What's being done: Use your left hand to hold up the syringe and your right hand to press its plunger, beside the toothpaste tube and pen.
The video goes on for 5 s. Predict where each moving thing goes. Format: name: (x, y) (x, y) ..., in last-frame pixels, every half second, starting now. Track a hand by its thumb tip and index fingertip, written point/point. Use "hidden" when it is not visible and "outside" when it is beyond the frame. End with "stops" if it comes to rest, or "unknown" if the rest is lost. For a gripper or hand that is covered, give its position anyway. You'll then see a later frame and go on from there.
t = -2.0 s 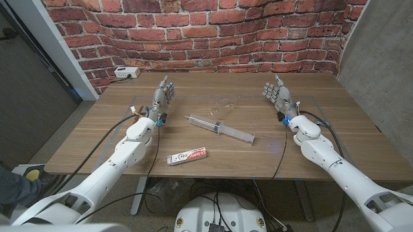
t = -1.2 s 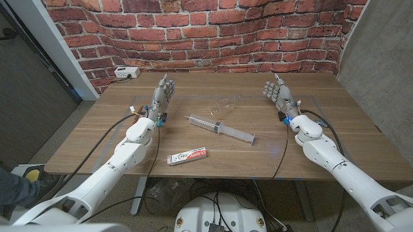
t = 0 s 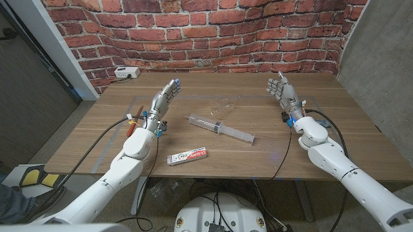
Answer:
left robot hand: (174, 80)/(177, 79) (178, 85)/(177, 80) (186, 93)/(182, 83) (194, 101)/(187, 86) (198, 105)/(191, 88) (198, 107)/(192, 90) (196, 110)/(194, 93) (195, 112)/(197, 96) (193, 115)/(199, 99) (193, 117)/(202, 104) (194, 119)/(205, 106)

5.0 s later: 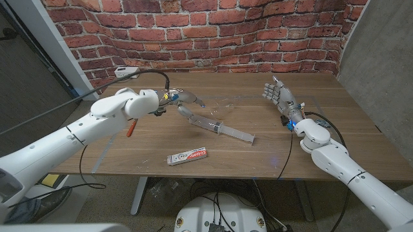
left robot hand: (194, 119)/(205, 106) (196, 120)/(208, 110) (198, 122)/(211, 113) (199, 125)/(212, 115) (200, 126)/(212, 117) (202, 127)/(211, 118) stops

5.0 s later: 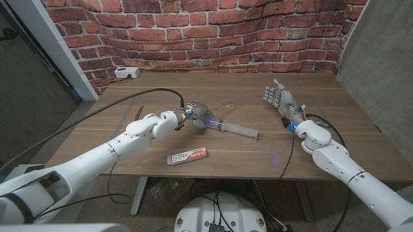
large clear plastic syringe: (224, 126) (224, 126) (225, 124) (225, 119) (223, 111) (221, 102) (217, 92) (211, 82) (208, 79) (211, 80) (213, 82)
left robot hand: (205, 126)/(212, 119) (205, 127)/(212, 120) (204, 124)/(212, 116) (203, 121)/(211, 111) (202, 116)/(208, 104) (202, 111)/(205, 97) (199, 105)/(200, 90) (195, 102)/(194, 87) (193, 100)/(191, 85) (196, 100)/(194, 85) (198, 100)/(196, 86)
right robot hand: (274, 79)/(266, 88) (274, 79)/(266, 87) (277, 77)/(268, 86) (277, 76)/(268, 84) (279, 71)/(268, 79) (280, 66)/(268, 73) (281, 59)/(271, 65) (282, 55)/(272, 61) (283, 53)/(275, 55) (280, 51)/(276, 50) (276, 51)/(274, 47)

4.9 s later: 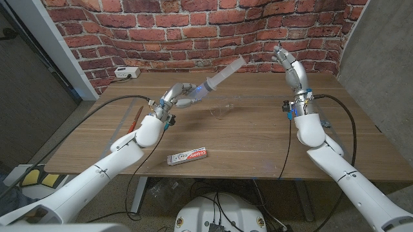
right robot hand: (277, 50)/(275, 47) (270, 54)/(268, 49) (264, 58)/(262, 50) (257, 60)/(255, 52) (254, 61)/(251, 54) (251, 62)/(249, 55) (250, 63)/(247, 56) (249, 63)/(246, 57) (249, 64)/(245, 58) (248, 64)/(244, 60) (247, 66)/(243, 61)

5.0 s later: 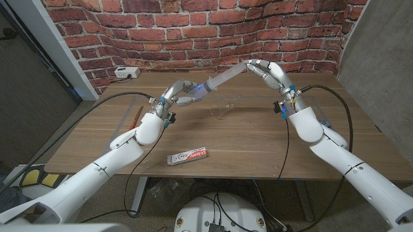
large clear plastic syringe: (214, 83) (212, 84) (211, 84) (210, 85) (208, 87) (207, 88) stops
left robot hand: (199, 99)/(197, 84) (198, 99)/(198, 84) (199, 97)/(199, 82) (199, 97)/(200, 82) (199, 97)/(201, 82) (200, 97)/(201, 82) (200, 98)/(202, 83) (201, 98)/(203, 83) (202, 99)/(205, 84) stops
right robot hand: (247, 66)/(243, 61) (244, 68)/(241, 64) (241, 70)/(237, 66) (237, 73)/(234, 69) (235, 75)/(231, 72) (233, 77)/(230, 75) (232, 79)/(228, 77) (230, 81)/(227, 79) stops

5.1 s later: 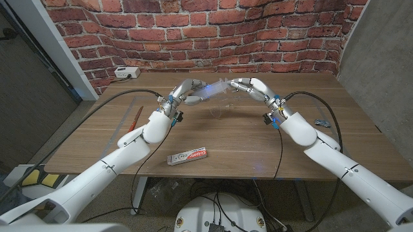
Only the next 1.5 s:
right robot hand: (231, 83)/(227, 81) (234, 81)/(230, 79) (237, 79)/(233, 77) (239, 77)/(236, 75)

